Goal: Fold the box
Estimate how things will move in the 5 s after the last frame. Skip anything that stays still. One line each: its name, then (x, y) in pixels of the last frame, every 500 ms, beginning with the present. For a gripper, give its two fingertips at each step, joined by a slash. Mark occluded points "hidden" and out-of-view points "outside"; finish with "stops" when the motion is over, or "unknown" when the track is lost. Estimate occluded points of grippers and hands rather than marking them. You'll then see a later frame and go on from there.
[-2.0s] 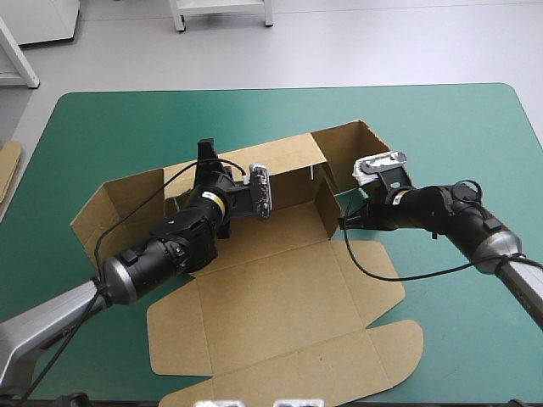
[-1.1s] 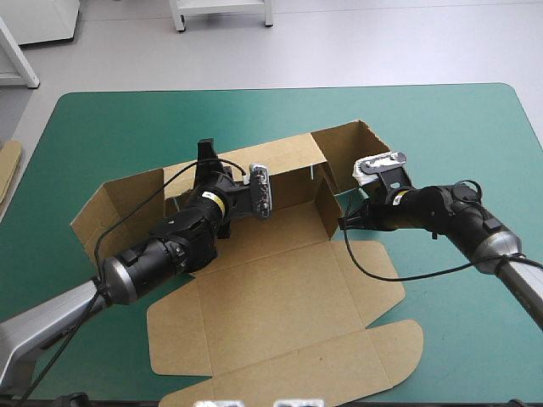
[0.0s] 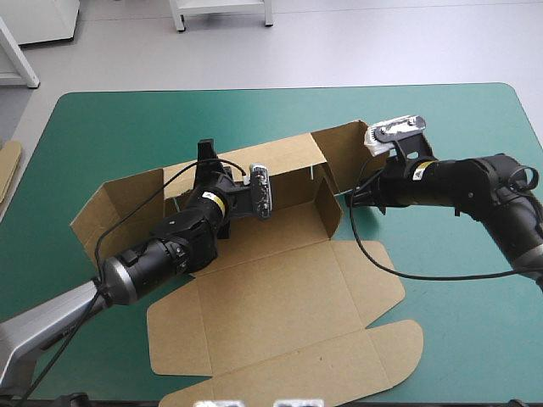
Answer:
right gripper: (345, 197)/(346, 202) (338, 146)/(339, 151) (351, 110)/(352, 117) (349, 103)/(351, 109) (340, 113)/(341, 119) (343, 124)/(345, 130) (341, 142)/(343, 147) (338, 174)/(341, 180) (336, 181)/(336, 201) (338, 185)/(332, 200) (340, 183)/(329, 197)

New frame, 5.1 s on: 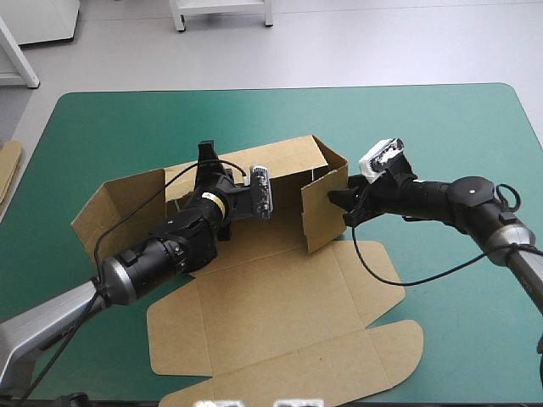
brown cardboard box: (260, 276) (260, 277) (260, 276) (259, 276) (259, 276) (259, 276) (262, 281) (266, 283) (268, 283) (271, 284) (280, 283)
left gripper: (227, 172)/(230, 184) (227, 172)/(230, 184) (227, 172)/(230, 184) (226, 172)/(229, 184) (226, 172)/(229, 184) (226, 172)/(229, 187) (223, 177)/(234, 203) (233, 189)/(245, 222) (216, 186)/(240, 222) (127, 147)/(157, 170) (71, 135)/(102, 144)
right gripper: (341, 181)/(328, 196) (328, 185)/(313, 201) (330, 183)/(316, 196) (328, 178)/(317, 187) (327, 174)/(318, 179) (327, 174)/(318, 179) (325, 174)/(316, 179) (325, 174)/(316, 179) (325, 173)/(316, 178) (337, 183)/(327, 187) (356, 179)/(347, 182)

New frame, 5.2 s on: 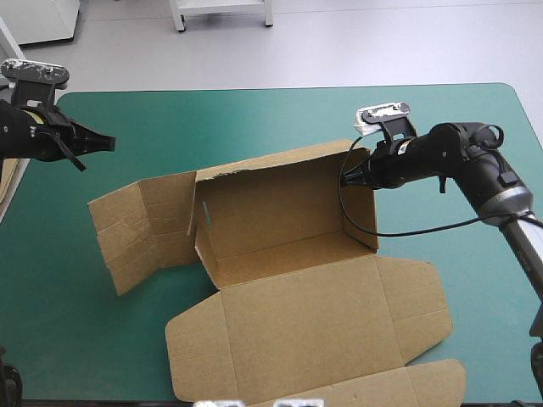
brown cardboard box: (283, 282) (293, 285) (297, 285) (297, 284) (297, 283) (297, 283) (297, 283) (302, 282) (345, 249) (339, 220) (324, 190)
left gripper: (59, 136)/(90, 141) (79, 138)/(103, 141) (87, 138)/(109, 142) (87, 138)/(109, 142) (89, 139)/(111, 143) (91, 140)/(113, 145) (92, 141)/(114, 146) (93, 142)/(115, 146) (104, 142)/(121, 148) (127, 138)/(136, 144) (149, 141)/(152, 146)
right gripper: (363, 176)/(355, 179) (355, 176)/(347, 178) (355, 176)/(343, 178) (360, 176)/(343, 180) (358, 183)/(337, 191) (359, 187)/(339, 196) (357, 193)/(343, 199) (355, 191)/(347, 195) (405, 154)/(397, 156) (421, 132)/(413, 133) (425, 110)/(418, 111)

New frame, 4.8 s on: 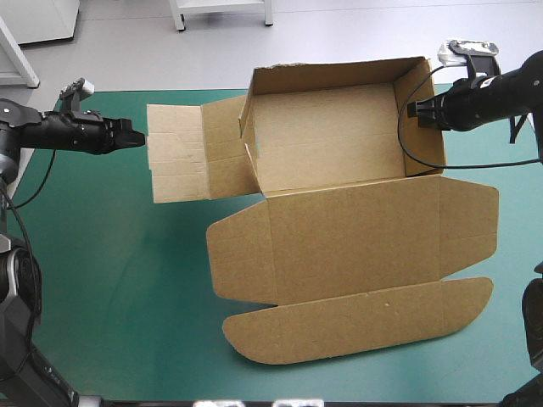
brown cardboard box: (330, 203) (314, 175) (294, 189) (303, 202) (313, 208) (316, 211) (314, 214) (312, 218) (313, 235) (322, 238) (305, 232)
left gripper: (142, 135)/(145, 141) (159, 148)/(160, 153) (176, 141)/(177, 146) (195, 136)/(196, 141) (209, 138)/(209, 144) (213, 139)/(213, 144) (214, 131)/(214, 138) (232, 137)/(233, 143) (232, 157)/(219, 166) (228, 166)/(215, 171) (214, 155)/(206, 156)
right gripper: (427, 120)/(419, 121) (422, 97)/(414, 98) (395, 103)/(387, 104) (381, 109)/(373, 111) (381, 113)/(373, 115) (380, 117)/(373, 118) (376, 122)/(368, 123) (370, 126)/(362, 128) (361, 133)/(353, 135) (366, 136)/(358, 138) (364, 137)/(356, 140)

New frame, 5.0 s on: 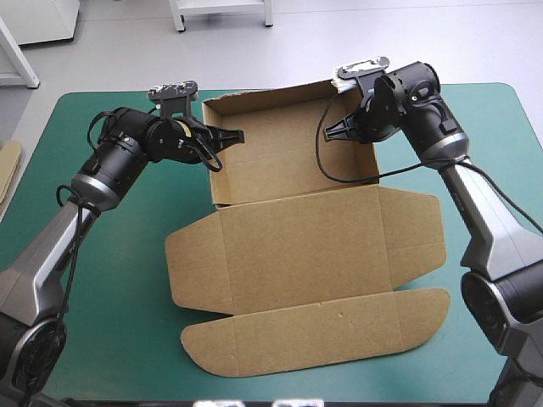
brown cardboard box: (305, 231) (288, 247) (287, 265) (285, 263) (285, 263) (286, 258) stops
left gripper: (214, 154)/(206, 156) (215, 158)/(205, 159) (217, 174)/(208, 174) (217, 179)/(209, 180) (218, 179)/(207, 180) (229, 177)/(192, 174) (215, 170)/(181, 166) (200, 165)/(169, 160) (176, 213)/(153, 208) (153, 258)/(138, 253) (153, 259)/(139, 254)
right gripper: (364, 137)/(356, 140) (356, 157)/(348, 158) (350, 172)/(343, 174) (348, 178)/(340, 180) (350, 178)/(339, 180) (356, 166)/(323, 173) (363, 146)/(333, 151) (369, 126)/(343, 129) (372, 127)/(344, 122) (374, 129)/(344, 117) (368, 143)/(337, 137)

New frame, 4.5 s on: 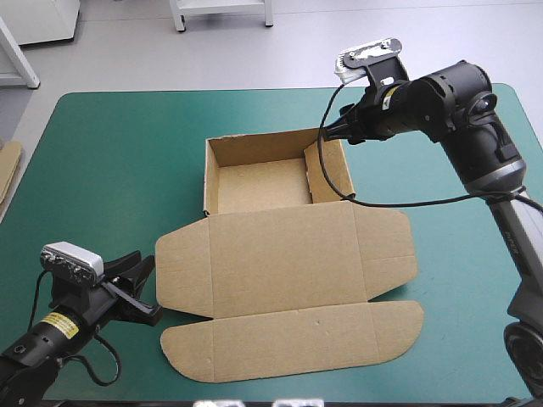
brown cardboard box: (286, 257) (286, 257) (286, 257) (286, 257) (285, 257) (298, 252) (334, 238) (386, 229) (437, 222) (468, 226) (474, 227)
right gripper: (374, 128)/(344, 115) (368, 142)/(338, 136) (362, 155)/(331, 156) (355, 166)/(328, 171) (349, 169)/(338, 172) (359, 167)/(351, 169) (404, 164)/(396, 165) (466, 167)/(459, 166) (524, 169)/(516, 167) outside outside

